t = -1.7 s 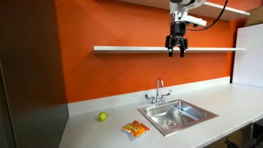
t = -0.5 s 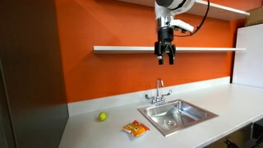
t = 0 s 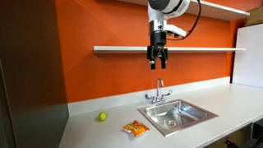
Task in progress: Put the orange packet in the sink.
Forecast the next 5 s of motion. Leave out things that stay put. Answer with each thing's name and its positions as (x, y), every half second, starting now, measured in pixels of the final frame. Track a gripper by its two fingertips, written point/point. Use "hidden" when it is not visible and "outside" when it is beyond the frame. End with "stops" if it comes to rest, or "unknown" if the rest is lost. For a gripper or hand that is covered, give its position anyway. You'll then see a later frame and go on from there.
gripper: (163, 68)/(154, 69) (157, 78)/(148, 80) (152, 90)/(144, 93) (151, 101)/(142, 105) (149, 109)/(141, 114) (145, 115)/(137, 120) (143, 120)/(134, 125) (142, 124)/(133, 130) stops

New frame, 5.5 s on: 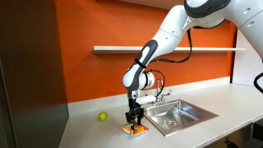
orange snack packet: (135, 129) (135, 128) (134, 124) (133, 120) (139, 113) (144, 107) (153, 103) (163, 101) (168, 105) (172, 113) (174, 122)
gripper: (139, 126)/(133, 129) (136, 126)/(135, 126) (135, 125)/(135, 125) (133, 118)/(133, 118) (132, 109)/(132, 109) (142, 105)/(142, 105) (153, 101)/(153, 101) (163, 101)/(163, 101) (169, 103)/(169, 103) (172, 112)/(172, 113) (174, 121)/(173, 121)

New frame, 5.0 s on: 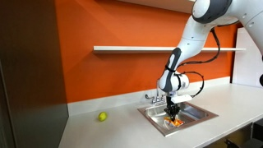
orange snack packet: (174, 122) (174, 127) (173, 130) (173, 131) stops
gripper: (174, 121)/(173, 121) (174, 127)/(174, 127) (174, 129)/(174, 129) (174, 130)/(174, 130) (176, 131)/(173, 132) (176, 125)/(169, 128) (174, 115)/(165, 118) (172, 109)/(163, 112) (175, 106)/(166, 108) (184, 103)/(173, 105) (191, 98)/(180, 101)

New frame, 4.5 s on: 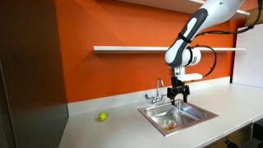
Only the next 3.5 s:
gripper: (184, 102)/(174, 105) (191, 97)/(180, 100) (197, 91)/(184, 94) stops

